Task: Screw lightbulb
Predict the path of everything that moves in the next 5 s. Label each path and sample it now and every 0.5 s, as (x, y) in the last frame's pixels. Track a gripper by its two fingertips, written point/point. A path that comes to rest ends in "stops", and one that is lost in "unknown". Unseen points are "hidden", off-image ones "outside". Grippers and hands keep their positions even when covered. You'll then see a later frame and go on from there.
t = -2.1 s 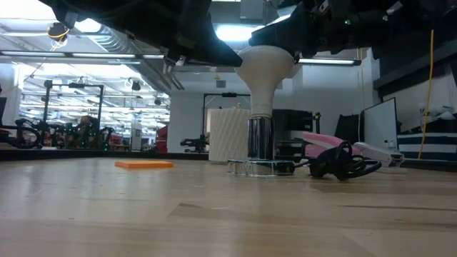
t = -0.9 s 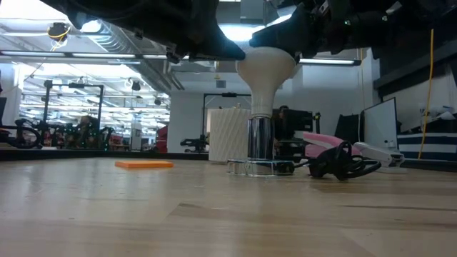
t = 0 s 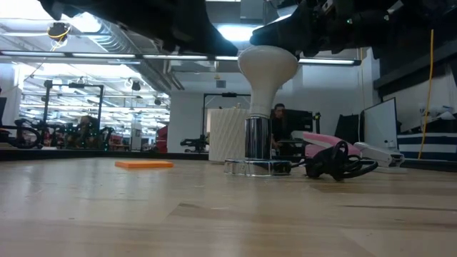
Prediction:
white light bulb: (265, 81) (263, 81) (263, 81) (297, 122) (298, 139) (290, 143) (282, 143) (264, 143) (243, 143) (240, 143) (238, 143)
robot's left gripper: (235, 51)/(235, 51) (235, 51)/(235, 51) (235, 51)/(235, 51) (235, 51)/(235, 51) (235, 52)/(235, 52) (237, 68)/(237, 68) (250, 90)/(250, 90) (246, 114)/(246, 114) (247, 107)/(247, 107) (247, 98)/(247, 98) (250, 99)/(250, 99)
robot's right gripper: (253, 41)/(251, 45) (246, 39)/(245, 43) (245, 39)/(244, 43) (245, 39)/(244, 43) (244, 47)/(243, 51) (276, 53)/(275, 55) (307, 101)/(307, 100) (289, 141)/(289, 140) (255, 122)/(255, 123) (254, 112)/(254, 113) (265, 116)/(265, 118)

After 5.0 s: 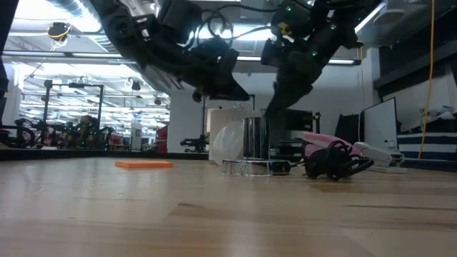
white light bulb: (238, 143) (234, 144) (221, 146) stops
robot's left gripper: (250, 99)/(250, 99) (249, 127)/(249, 127) (212, 144)/(212, 144) (206, 142)/(206, 142) (207, 142)/(213, 140) (214, 135)/(222, 132) (210, 132)/(218, 131) (213, 112)/(221, 109) (204, 106)/(213, 104) (196, 126)/(205, 125) (202, 142)/(211, 141)
robot's right gripper: (265, 116)/(265, 118) (261, 113)/(261, 114) (262, 114)/(262, 115) (253, 108)/(253, 108) (252, 128)/(252, 125) (239, 141)/(240, 138) (234, 136)/(234, 137) (223, 121)/(226, 121) (224, 130)/(226, 129) (228, 138)/(231, 138) (230, 140)/(232, 141)

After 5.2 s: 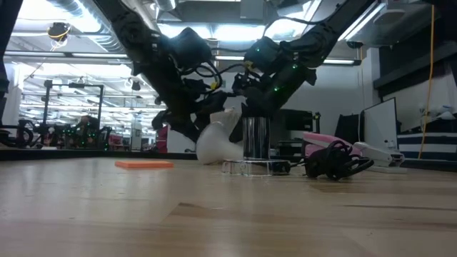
white light bulb: (221, 146) (220, 145) (217, 145) (214, 145) (207, 143) (199, 140) (194, 138) (193, 138) (193, 138) (196, 142) (197, 144)
robot's left gripper: (204, 141)/(213, 139) (206, 141)/(215, 140) (207, 141)/(215, 140) (205, 142)/(213, 141) (202, 144)/(211, 143) (200, 141)/(208, 140) (186, 118)/(194, 118) (193, 107)/(200, 107) (184, 97)/(191, 97) (165, 87)/(172, 85) (160, 114)/(167, 113)
robot's right gripper: (230, 139)/(232, 142) (230, 132)/(234, 138) (233, 134)/(240, 139) (227, 150)/(234, 155) (227, 163)/(234, 166) (220, 158)/(227, 162) (200, 133)/(207, 138) (207, 140)/(214, 145) (203, 136)/(209, 140) (207, 138)/(213, 142) (212, 149)/(217, 152)

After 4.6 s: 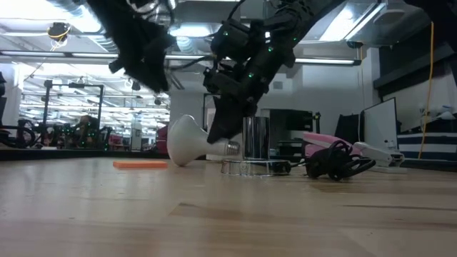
white light bulb: (197, 143) (197, 145) (202, 145) (205, 145) (204, 144) (204, 144) (202, 130) (204, 101) (222, 76) (239, 48) hidden
robot's left gripper: (161, 92)/(167, 90) (161, 120)/(168, 119) (171, 139)/(178, 139) (174, 135)/(181, 135) (169, 85)/(174, 77) (154, 35)/(153, 20) (154, 30)/(152, 16) (154, 31)/(152, 16) (152, 35)/(151, 22) (153, 35)/(152, 22) (156, 40)/(156, 28)
robot's right gripper: (209, 139)/(215, 144) (211, 152)/(216, 155) (215, 160)/(220, 162) (215, 162)/(220, 164) (214, 161)/(219, 163) (214, 162)/(219, 163) (212, 149)/(216, 151) (211, 109)/(216, 111) (234, 90)/(236, 93) (265, 36)/(265, 42) outside

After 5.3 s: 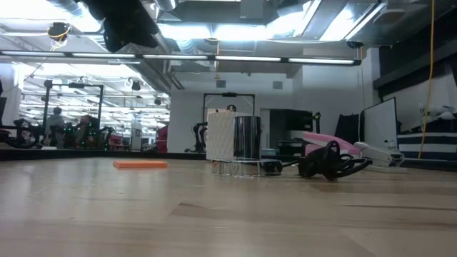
white light bulb: hidden hidden (322, 8) (280, 45) (261, 54) (252, 59) (252, 58) (251, 47) (248, 46) (244, 57) (245, 65)
robot's left gripper: (157, 47)/(157, 35) (160, 62)/(161, 53) (176, 64)/(179, 57) (222, 69)/(229, 63) (225, 65)/(233, 58) (221, 57)/(230, 51) (198, 50)/(205, 43) (200, 79)/(208, 73) (202, 79)/(210, 73) (202, 79)/(210, 73) (210, 68)/(218, 62)
robot's right gripper: outside outside outside/(305, 10) (275, 57)/(271, 69) (258, 71)/(253, 83) (246, 75)/(243, 85) (246, 75)/(243, 85) (245, 68)/(242, 78) (241, 64)/(238, 73) (232, 80)/(230, 88) (232, 85)/(230, 93)

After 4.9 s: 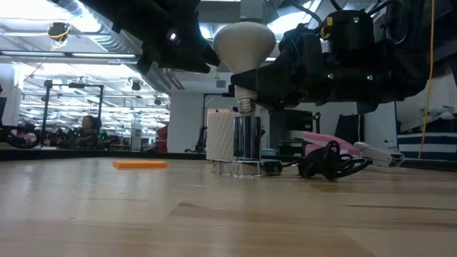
white light bulb: (245, 61) (247, 77) (248, 81) stops
robot's left gripper: (210, 68)/(218, 62) (210, 69)/(218, 62) (210, 67)/(218, 61) (209, 46)/(216, 38) (227, 36)/(234, 27) (232, 41)/(238, 35) (225, 46)/(230, 39) (240, 34)/(245, 25) (244, 27)/(244, 27) (251, 45)/(251, 45) (251, 53)/(251, 53)
robot's right gripper: (232, 81)/(230, 89) (231, 97)/(231, 103) (231, 102)/(232, 108) stops

